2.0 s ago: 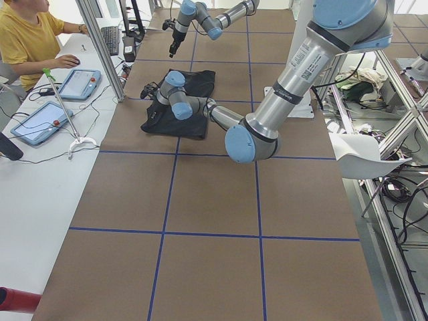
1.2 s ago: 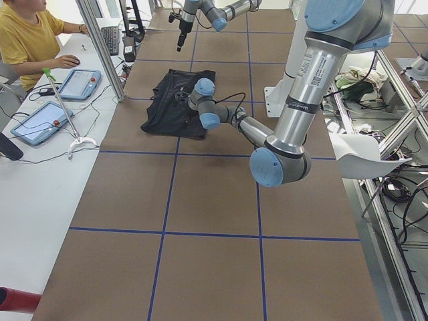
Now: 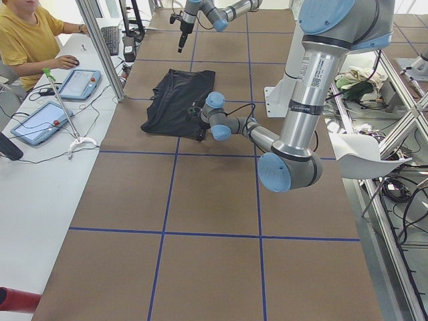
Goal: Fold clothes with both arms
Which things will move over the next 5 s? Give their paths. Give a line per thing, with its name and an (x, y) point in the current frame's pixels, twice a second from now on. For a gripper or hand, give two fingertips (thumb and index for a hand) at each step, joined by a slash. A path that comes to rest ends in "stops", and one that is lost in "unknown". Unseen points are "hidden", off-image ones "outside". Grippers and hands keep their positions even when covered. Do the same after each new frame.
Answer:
black garment: (180, 104) (178, 108) (177, 113) (175, 117) (170, 121) (166, 126) stops
hand on the left: (73, 59)/(79, 63) (72, 58)/(78, 62) (71, 58)/(77, 61) (70, 58)/(76, 60) (70, 58)/(76, 60) (70, 58)/(76, 60) (69, 57)/(75, 57) stops
robot's left gripper: (198, 140)/(202, 128) (200, 136)/(201, 133) (200, 134)/(200, 134) (168, 152)/(168, 152) (135, 156)/(136, 156) (128, 152)/(135, 146) (130, 151)/(142, 140) stops
robot's right gripper: (179, 52)/(182, 47) (179, 53)/(182, 47) (180, 53)/(182, 48) (181, 56)/(184, 51) (182, 58)/(184, 52) (178, 62)/(181, 57) (173, 79)/(178, 75) (176, 91)/(182, 87) (179, 96)/(184, 93) stops

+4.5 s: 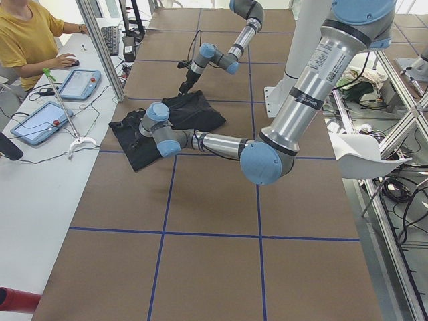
black garment: (165, 127) (166, 126) (167, 125) (169, 124) (182, 119) (190, 115) stops
robot's left gripper: (131, 153)/(143, 142) (131, 154)/(143, 142) (131, 154)/(143, 143) (131, 154)/(143, 143) (132, 154)/(143, 142) (132, 153)/(144, 142) (132, 154)/(144, 142) (132, 154)/(144, 142) (133, 154)/(145, 142) (149, 151)/(161, 139) (156, 150)/(167, 138)
robot's right gripper: (179, 97)/(184, 94) (180, 98)/(183, 96) (181, 97)/(183, 96) (190, 92)/(190, 92) (212, 91)/(213, 91) (219, 92)/(219, 91) (216, 87)/(217, 84) (218, 86)/(216, 78) (219, 88)/(215, 80) (223, 90)/(218, 79) (220, 100)/(215, 89)

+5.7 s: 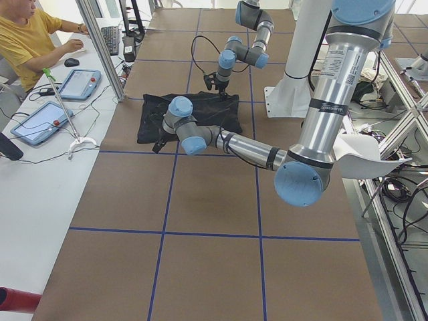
hand on the right: (85, 31)/(89, 34) (83, 34)/(87, 37) (81, 36)/(85, 40) (80, 38)/(84, 41) (79, 38)/(83, 41) (79, 38)/(83, 41) (79, 38)/(84, 42) (80, 38)/(85, 42) (82, 37)/(87, 40) (78, 37)/(83, 40) (73, 37)/(78, 40)
robot's left gripper: (156, 151)/(167, 138) (156, 151)/(167, 138) (156, 151)/(167, 138) (156, 151)/(167, 138) (156, 150)/(167, 137) (156, 150)/(167, 137) (156, 150)/(167, 137) (156, 150)/(167, 137) (156, 150)/(167, 137) (157, 145)/(166, 131) (177, 132)/(182, 116)
robot's right gripper: (221, 101)/(217, 90) (223, 100)/(218, 90) (227, 100)/(222, 90) (227, 99)/(223, 92) (226, 98)/(224, 93) (225, 95)/(225, 94) (225, 93)/(225, 93) (230, 85)/(230, 85) (235, 91)/(232, 86) (223, 84)/(219, 74) (216, 76)/(214, 67)

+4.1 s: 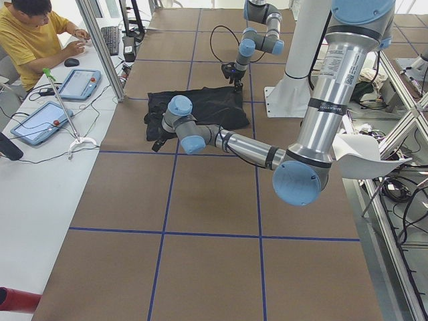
hand on the left: (80, 42)/(86, 44) (77, 42)/(82, 44) (73, 42)/(78, 45) (70, 41)/(74, 45) (68, 37)/(72, 41) (66, 34)/(70, 38) (67, 39)/(72, 43) (70, 46)/(75, 51) (72, 54)/(78, 59) (66, 54)/(69, 58) (49, 46)/(53, 51)
hand on the right: (82, 37)/(88, 40) (77, 37)/(82, 40) (73, 37)/(77, 40) (68, 37)/(72, 40) (69, 36)/(73, 39) (70, 35)/(74, 39) (70, 36)/(74, 40) (71, 38)/(74, 42) (71, 40)/(74, 44) (70, 40)/(74, 44) (53, 41)/(58, 45)
robot's left gripper: (156, 150)/(167, 136) (158, 143)/(167, 129) (183, 130)/(187, 114) (222, 124)/(221, 108) (242, 125)/(240, 110) (244, 127)/(242, 115) (245, 126)/(244, 115) (246, 125)/(245, 116) (245, 120)/(245, 120) stops
robot's right gripper: (234, 92)/(231, 84) (221, 82)/(217, 72) (216, 75)/(214, 67) (216, 73)/(214, 66) (216, 73)/(214, 65) (216, 73)/(214, 65) (216, 73)/(214, 65) (216, 73)/(214, 65) (216, 75)/(215, 68) (217, 86)/(218, 79) (218, 92)/(219, 87)

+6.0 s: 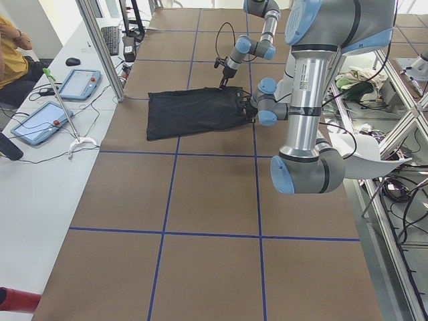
black garment: (196, 112) (197, 112) (199, 111) (199, 110) (196, 109) (190, 109) (184, 109) (181, 109) (178, 110) (175, 111) (173, 111)
hand on the left: (16, 32)/(21, 35) (17, 34)/(22, 38) (17, 36)/(22, 40) (14, 36)/(18, 40) (11, 33)/(14, 38) (6, 29)/(9, 32) (3, 26)/(5, 28) (5, 27)/(9, 30) (7, 28)/(12, 32) stops
hand on the right: (19, 43)/(24, 47) (16, 43)/(20, 47) (13, 42)/(17, 47) (13, 42)/(16, 46) (12, 41)/(16, 45) (11, 39)/(16, 43) stops
robot's left gripper: (245, 120)/(245, 119) (246, 119)/(246, 119) (246, 111)/(246, 111) (244, 104)/(244, 104) (230, 99)/(230, 99) (210, 99)/(210, 98) (190, 101)/(191, 101) (179, 107)/(179, 106) (170, 111)/(170, 111) (160, 118)/(160, 117) (157, 123)/(157, 123)
robot's right gripper: (218, 92)/(218, 91) (219, 91)/(219, 90) (226, 91)/(226, 90) (229, 88)/(229, 88) (221, 83)/(221, 82) (211, 77)/(211, 77) (202, 75)/(202, 75) (190, 77)/(190, 77) (181, 79)/(181, 78) (176, 82)/(176, 81) (170, 83)/(171, 82)

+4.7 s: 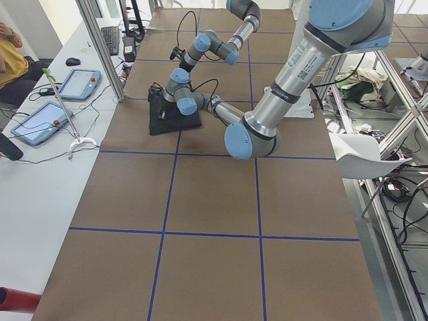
hand on the right: (9, 37)/(13, 42) (10, 38)/(14, 43) (11, 39)/(15, 44) (12, 40)/(16, 45) (18, 49)/(22, 54) (24, 58)/(28, 63) (29, 65)/(33, 70) stops
robot's left gripper: (159, 120)/(159, 120) (155, 124)/(156, 123) (151, 126)/(155, 117) (155, 129)/(162, 117) (156, 130)/(165, 117) (156, 129)/(165, 117) (156, 129)/(165, 117) (157, 129)/(165, 117) (160, 128)/(169, 115) (163, 128)/(172, 115) (164, 129)/(173, 116)
robot's right gripper: (174, 82)/(175, 82) (169, 83)/(169, 83) (164, 83)/(166, 80) (166, 79)/(170, 71) (176, 92)/(180, 83) (177, 96)/(177, 94) (179, 101)/(179, 101) (177, 101)/(177, 101) (161, 93)/(161, 93) (147, 80)/(147, 80) (143, 78)/(143, 78)

